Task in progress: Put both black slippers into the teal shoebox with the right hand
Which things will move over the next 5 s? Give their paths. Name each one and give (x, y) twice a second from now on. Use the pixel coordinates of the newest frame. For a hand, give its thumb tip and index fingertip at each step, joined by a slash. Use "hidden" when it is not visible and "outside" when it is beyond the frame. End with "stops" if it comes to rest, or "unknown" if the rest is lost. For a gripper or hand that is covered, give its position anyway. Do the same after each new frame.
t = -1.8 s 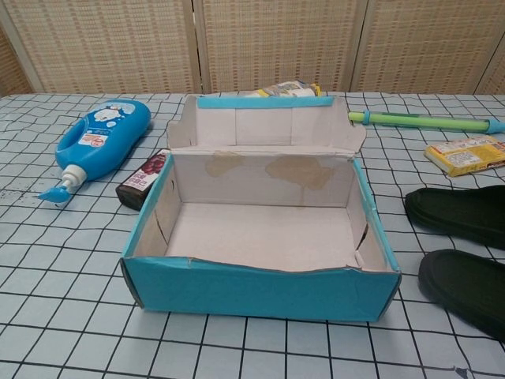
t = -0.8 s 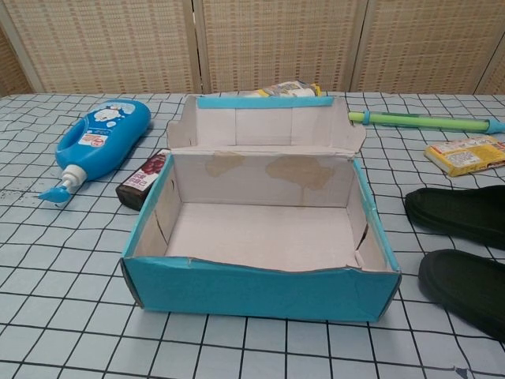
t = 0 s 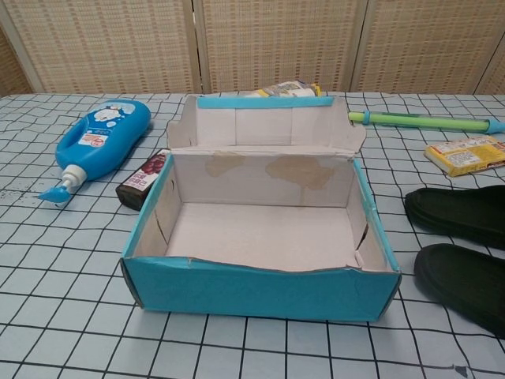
black slipper: (466, 284) (465, 275) (466, 175) (377, 170) (243, 211) (254, 235) (273, 262) (259, 257) stops
teal shoebox: (262, 216) (262, 216) (262, 216) (262, 216) (262, 217) (260, 218) (277, 226) (259, 223) stops
right robot hand: outside outside outside (444, 201)/(395, 109) (300, 231)/(263, 156) (309, 261)/(267, 197) (325, 283)/(279, 232) (316, 237)/(268, 144) (502, 186)/(447, 112) outside outside

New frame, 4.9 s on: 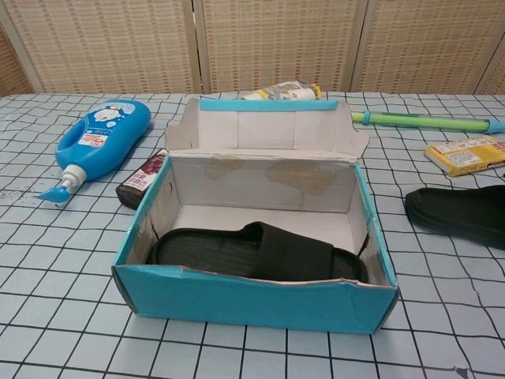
black slipper: (259, 257) (259, 257) (259, 257) (259, 257) (258, 257) (265, 258) (284, 259) (294, 258) (287, 262) stops
black slipper: (462, 215) (462, 197) (441, 119) (361, 91) (260, 146) (246, 192) (275, 205) (281, 202) (264, 198) stops
teal shoebox: (259, 223) (259, 223) (259, 223) (259, 223) (258, 223) (265, 222) (284, 219) (293, 218) (285, 220) stops
right robot hand: outside outside outside (435, 130)/(399, 49) (312, 184)/(272, 108) (291, 226)/(253, 158) (317, 238)/(276, 175) (320, 234)/(278, 168) (307, 224)/(267, 142) (284, 204)/(250, 122) (228, 189)/(217, 170)

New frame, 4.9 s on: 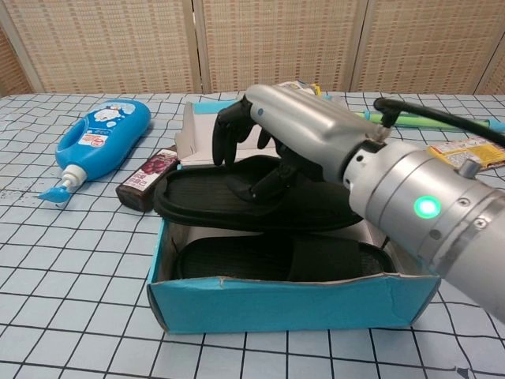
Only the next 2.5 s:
black slipper: (286, 261) (288, 265) (301, 270) (322, 272) (312, 265) (312, 265)
black slipper: (260, 194) (265, 204) (284, 214) (311, 219) (311, 203) (311, 203)
teal shoebox: (283, 220) (286, 223) (300, 227) (324, 229) (317, 227) (317, 227)
right robot hand: (229, 182)/(218, 165) (224, 216)/(213, 191) (234, 235)/(225, 207) (254, 237)/(244, 212) (271, 158)/(253, 137) (467, 173)/(431, 96)

